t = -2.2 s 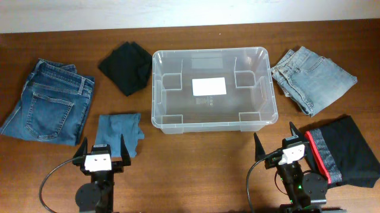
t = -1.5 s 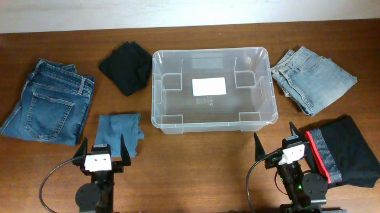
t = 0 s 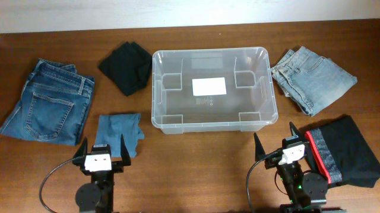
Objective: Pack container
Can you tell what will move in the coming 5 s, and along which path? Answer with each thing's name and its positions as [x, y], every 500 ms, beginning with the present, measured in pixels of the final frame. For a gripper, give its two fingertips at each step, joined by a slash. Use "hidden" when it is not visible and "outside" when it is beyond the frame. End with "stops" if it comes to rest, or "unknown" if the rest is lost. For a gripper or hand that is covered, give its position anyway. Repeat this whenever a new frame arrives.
robot's right gripper: [256, 134]/[287, 125] [256, 134]/[287, 125] [257, 133]/[288, 124] [278, 121]/[315, 116] [307, 68]/[345, 74] [359, 63]/outside [343, 72]/[357, 90] [322, 75]/[340, 96] [307, 92]/[323, 113] [308, 94]/[324, 114] [308, 97]/[320, 111]

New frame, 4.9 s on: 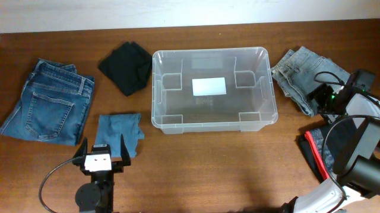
robot's right gripper: [308, 96]/[320, 111] [312, 101]/[318, 108] [313, 102]/[323, 113] [314, 103]/[322, 113] [315, 104]/[315, 104] [321, 102]/[321, 102] [319, 99]/[328, 107] [314, 97]/[330, 113] [317, 102]/[318, 103] [317, 102]/[317, 102] [335, 75]/[335, 75]

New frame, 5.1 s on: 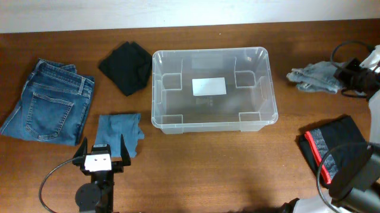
light blue folded jeans: [321, 78] [311, 37] [243, 49] [220, 68] [211, 85] [209, 91] [212, 89] [217, 88] [224, 87] [230, 91] [230, 91]
robot's right gripper: [339, 70]/[339, 70] [337, 28]/[337, 28] [247, 42]/[248, 42] [211, 68]/[211, 68] [208, 79]/[209, 79] [209, 82]/[209, 82] [219, 85]/[222, 83] [232, 85]/[235, 83] [242, 83]/[245, 81] [247, 82]/[254, 78] [271, 79]/[271, 79]

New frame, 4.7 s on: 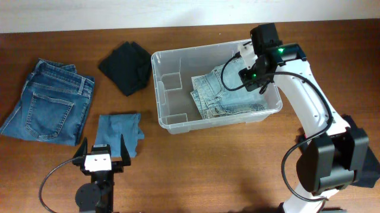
robot's right gripper: [250, 80]/[251, 80] [287, 82]/[288, 82] [277, 95]/[277, 95] [266, 104]/[266, 104] [265, 111]/[265, 111] [265, 112]/[265, 112] [300, 95]/[300, 95] [326, 112]/[340, 119] [310, 127]/[338, 143] [311, 133]/[337, 151] [310, 137]/[337, 155]

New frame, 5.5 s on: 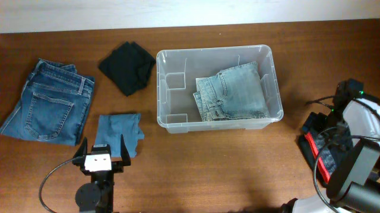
black garment with red waistband: [341, 153] [341, 153] [341, 153] [343, 154] [337, 148] [334, 122] [315, 61] [256, 57] [233, 62] [229, 65] [230, 67]
robot's right gripper: [307, 135]/[335, 149] [301, 138]/[326, 154] [302, 137]/[326, 154] [314, 146]/[322, 151] [313, 142]/[314, 142] [326, 113]/[327, 113] [314, 61]/[315, 61] [257, 48]/[258, 47] [245, 50]/[245, 49] [231, 60]/[232, 59] [232, 66]/[232, 65]

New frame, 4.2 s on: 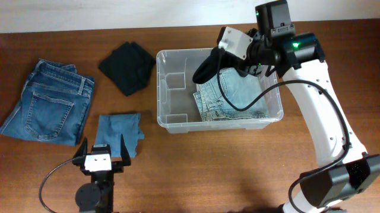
black garment with red waistband: [229, 64] [229, 66] [230, 68] [230, 70] [231, 76] [233, 86] [234, 93] stops
robot's right gripper: [237, 55]/[238, 54] [228, 59]/[229, 58] [234, 68]/[234, 67] [236, 56]/[236, 55] [240, 69]/[240, 68] [246, 89]/[246, 85] [246, 102]/[247, 81] [228, 83]/[228, 82] [226, 89]/[226, 89] [246, 103]/[246, 103] [245, 92]/[245, 92]

